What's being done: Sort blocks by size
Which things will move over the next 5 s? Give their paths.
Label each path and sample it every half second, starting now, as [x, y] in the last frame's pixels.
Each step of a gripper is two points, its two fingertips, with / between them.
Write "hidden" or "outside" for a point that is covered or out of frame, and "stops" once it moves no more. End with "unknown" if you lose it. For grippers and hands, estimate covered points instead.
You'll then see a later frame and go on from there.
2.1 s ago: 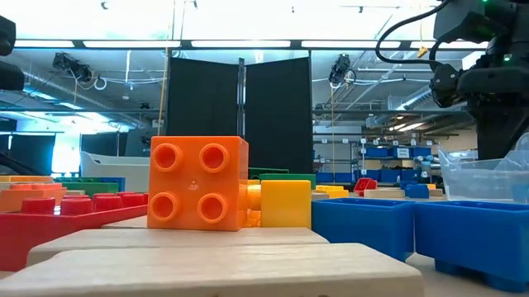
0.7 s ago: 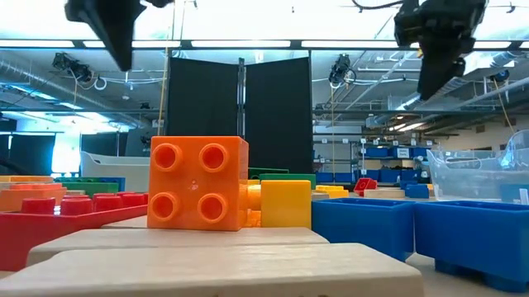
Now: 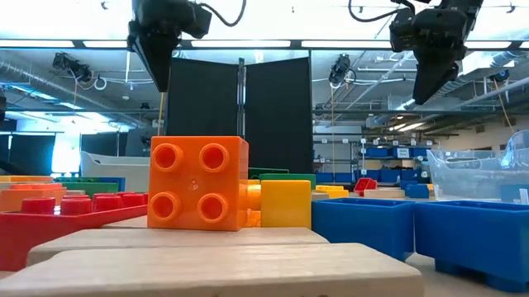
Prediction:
long green brick: [79, 185] [79, 185] [79, 185] [79, 185] [79, 185] [77, 185] [75, 184] [88, 164] [131, 125] [138, 133] [134, 152]
robot's left gripper: [163, 92]/[163, 91] [130, 138]/[130, 138] [111, 130]/[110, 130] [116, 143]/[107, 142] [104, 153]/[95, 150] [83, 176]/[75, 176] [72, 188]/[65, 188] [85, 169]/[81, 168] [140, 120]/[141, 119] [136, 127]/[141, 127] [130, 150]/[136, 152]
robot's right gripper: [416, 100]/[418, 105] [389, 91]/[394, 98] stops

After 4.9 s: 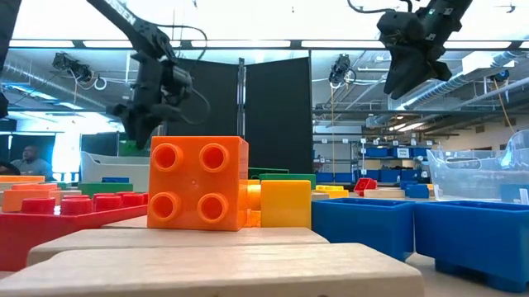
long green brick: [136, 149] [128, 162] hidden hidden hidden hidden hidden hidden hidden hidden hidden
robot's left gripper: [133, 148]/[138, 149] [122, 151]/[131, 154] [129, 140]/[139, 142] [164, 105]/[172, 104] [200, 91]/[205, 89] [187, 99]/[191, 93] [187, 87]/[190, 80] [187, 87]/[190, 80] [191, 83]/[194, 75] [194, 80]/[198, 72] [198, 76]/[202, 68]
robot's right gripper: [386, 94]/[392, 99] [385, 94]/[392, 99] [385, 94]/[392, 99] [353, 76]/[360, 83] [331, 94]/[338, 97] [373, 136]/[374, 137] [390, 179]/[387, 179] [394, 194]/[388, 193] [385, 177]/[380, 178] [377, 192]/[371, 192] [369, 199]/[365, 199]

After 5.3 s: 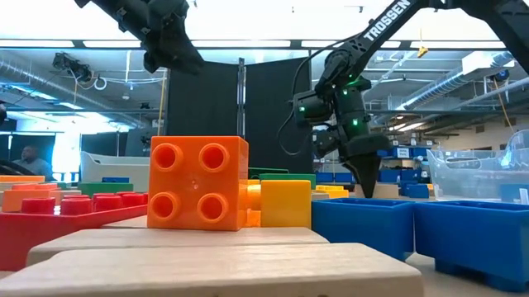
wooden block: [376, 191] [343, 131] [309, 70] [288, 29] [280, 10] [278, 5] [261, 9] [185, 20] [78, 32] hidden hidden
robot's left gripper: [200, 74]/[204, 66] [210, 61]/[215, 52] [222, 38]/[228, 27] [265, 21]/[268, 6] [275, 24]/[278, 9] [280, 8]/outside [264, 18]/[266, 13] [189, 27]/[192, 23] [61, 40]/[60, 35] outside outside
robot's right gripper: [368, 199]/[365, 199] [363, 175]/[363, 176] [306, 73]/[307, 76] [273, 0]/[274, 5] outside outside outside/[278, 7] [296, 13]/[298, 27] [301, 41]/[303, 52] stops

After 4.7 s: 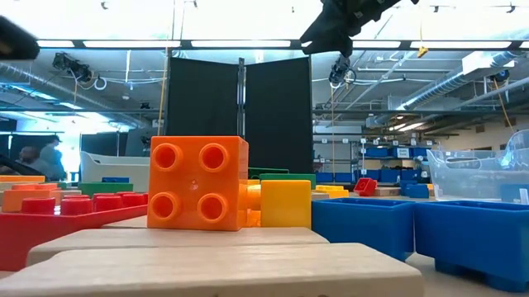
blue square brick: [483, 244] [483, 244] [483, 244] [483, 244] [483, 244] [483, 244] [484, 244] [495, 240] stops
blue square brick: [363, 232] [363, 232] [363, 232] [363, 232] [363, 232] [363, 232] [363, 232] [363, 232] [320, 225] [288, 230] [269, 243]
orange square brick: [198, 183] [198, 183] [198, 183] [198, 183] [198, 183] [198, 183] [198, 183] [198, 183] [170, 182] [117, 198] [55, 226]
long yellow brick: [278, 213] [278, 213] [278, 213] [278, 213] [278, 213] [278, 213] [278, 213] [278, 213] [256, 214] [242, 216] [237, 217]
wooden block: [215, 279] [215, 279] [215, 279] [215, 279] [215, 279] [215, 279] [215, 279] [215, 279] [180, 280] [125, 284] [73, 289]
wooden block: [179, 252] [179, 252] [179, 252] [179, 252] [179, 252] [179, 252] [179, 252] [179, 252] [163, 253] [109, 256] [35, 261]
long red brick: [70, 228] [70, 228] [70, 228] [70, 228] [70, 228] [70, 228] [70, 228] [70, 228] [58, 226] [50, 222] [50, 217]
robot's left gripper: outside outside outside [55, 20]/outside [78, 22]/[39, 3] [85, 33]/[53, 24] [94, 30]/[67, 21] [94, 30]/[67, 21] [95, 27]/[69, 17] [98, 23]/[73, 12] [104, 21]/[80, 9]
robot's right gripper: [300, 41]/[303, 52] [300, 40]/[303, 52] [311, 53]/[313, 64] [315, 37]/[312, 48] outside/[326, 27] [359, 2]/[330, 41] [393, 120]/[335, 144] [426, 249]/[361, 234] [371, 236]/[335, 230] [371, 238]/[342, 235] [408, 206]/[349, 219]

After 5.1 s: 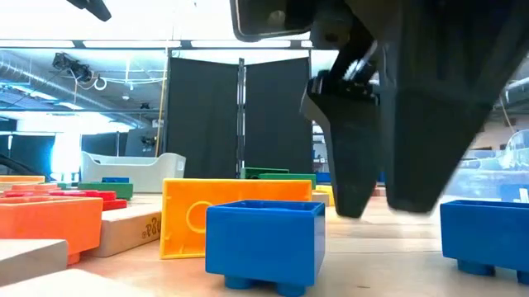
blue square brick: [498, 239] [498, 239] [498, 239] [505, 240] [487, 231] [386, 169] [382, 78] [480, 112] [467, 172] [455, 189] [455, 189]
robot's left gripper: [107, 19]/[84, 8] [109, 16]/[86, 2] [109, 15]/[87, 1] [110, 14]/outside [111, 13]/outside [116, 5]/outside outside outside [194, 4]/outside [206, 29]/outside [235, 80]/[254, 64]
robot's right gripper: [411, 187]/[351, 206] outside/[423, 217] outside/[434, 218] outside/[433, 218] outside/[462, 259] [374, 164]/[357, 156] [379, 82]/[381, 81] [464, 124]/[476, 127] [482, 137]/[492, 138] [484, 121]/[492, 127] [480, 113]/[487, 122]

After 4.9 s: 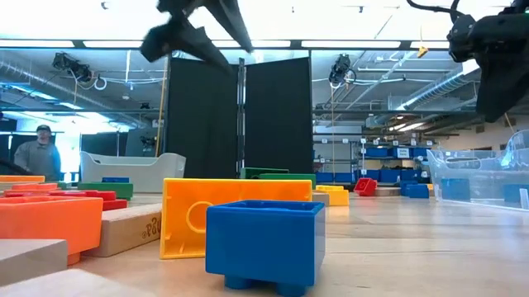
long green brick: [264, 179] [264, 179] [264, 179] [266, 179] [267, 179] [268, 178] [233, 155] [170, 129] [155, 134] hidden hidden
robot's left gripper: [230, 71]/[250, 52] [244, 95]/[256, 86] [258, 143]/[260, 143] [255, 168]/[256, 172] [258, 176]/[260, 180] [260, 176]/[261, 178] [229, 151]/[232, 152] [161, 121]/[165, 123] [152, 130]/[160, 132] [157, 129]/[170, 132] [162, 129]/[174, 132]
robot's right gripper: [482, 114]/[489, 122] [471, 110]/[478, 119] [465, 109]/[475, 119] [461, 108]/[473, 118] [459, 107]/[471, 117] [457, 108]/[469, 118] [455, 107]/[468, 118] [453, 109]/[466, 119] stops

